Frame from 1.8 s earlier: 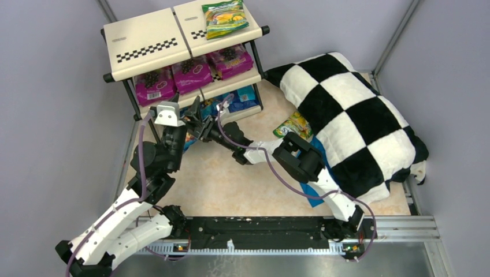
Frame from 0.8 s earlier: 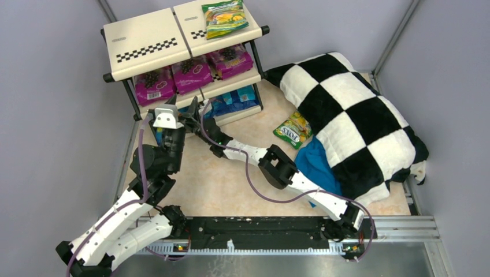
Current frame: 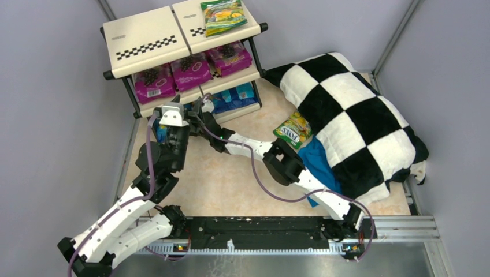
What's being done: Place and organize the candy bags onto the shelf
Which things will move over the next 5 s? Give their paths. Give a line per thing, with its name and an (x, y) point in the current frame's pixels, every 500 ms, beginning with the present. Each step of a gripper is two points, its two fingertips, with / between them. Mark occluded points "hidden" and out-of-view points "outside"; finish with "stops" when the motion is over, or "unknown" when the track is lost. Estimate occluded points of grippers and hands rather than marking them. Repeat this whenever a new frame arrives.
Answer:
green and yellow Fox's candy bag: (295, 129) (295, 129) (295, 129) (295, 129) (295, 129) (295, 129) (295, 129) (295, 129) (293, 128) (281, 137) (257, 155)
robot's left gripper: (180, 95)/(200, 97) (180, 95)/(199, 97) (179, 95)/(199, 97) (179, 95)/(199, 97) (179, 95)/(198, 97) (178, 95)/(198, 97) (180, 95)/(201, 97) (180, 96)/(202, 98) (180, 96)/(202, 98) (178, 96)/(201, 98) (186, 95)/(211, 97)
robot's right gripper: (172, 124)/(187, 126) (176, 123)/(187, 126) (179, 120)/(180, 120) (178, 116)/(178, 116) (183, 123)/(183, 123) (201, 139)/(212, 139) (263, 144)/(280, 141) (287, 149)/(300, 139) (292, 141)/(297, 137) (279, 149)/(279, 149) (267, 165)/(267, 165)

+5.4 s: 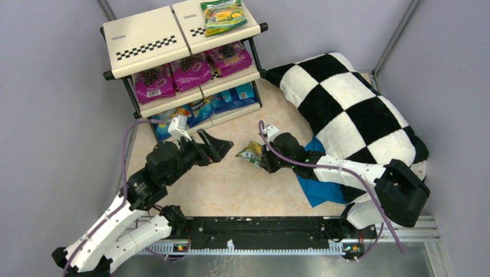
green and yellow Fox's candy bag: (253, 155) (251, 158) (254, 160) (254, 161) (250, 161) (241, 159) (234, 115) (221, 44) (189, 16) (184, 13) (183, 22)
robot's left gripper: (216, 146)/(232, 142) (242, 182)/(250, 165) (251, 179)/(255, 162) (253, 175)/(255, 162) (256, 167)/(257, 164) (242, 162)/(243, 160) (236, 123)/(238, 122) (229, 43)/(232, 42) (187, 13)/(189, 10) (186, 11)/(186, 8) (185, 24)/(186, 21)
robot's right gripper: (259, 164)/(259, 164) (257, 167)/(257, 167) (260, 167)/(260, 167) (259, 168)/(259, 168) (256, 170)/(259, 167) (272, 156)/(290, 145) (282, 154)/(301, 148) stops

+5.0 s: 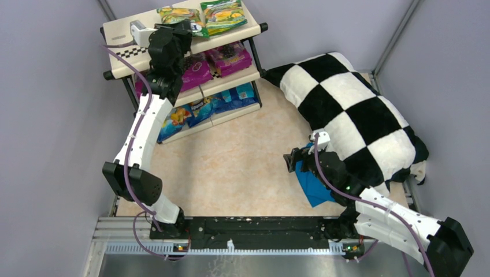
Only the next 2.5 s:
green and yellow Fox's candy bag: (183, 22) (182, 26) (185, 28) (185, 33) stops
robot's left gripper: (185, 24)/(186, 21) (186, 29)/(188, 14) (179, 38)/(188, 17) (187, 60)/(199, 44) (184, 96)/(198, 102) (182, 113)/(197, 136)
robot's right gripper: (285, 154)/(304, 148) (285, 154)/(304, 149) (285, 155)/(304, 149) (284, 155)/(304, 149) (292, 140)/(314, 133) (348, 127)/(371, 116)

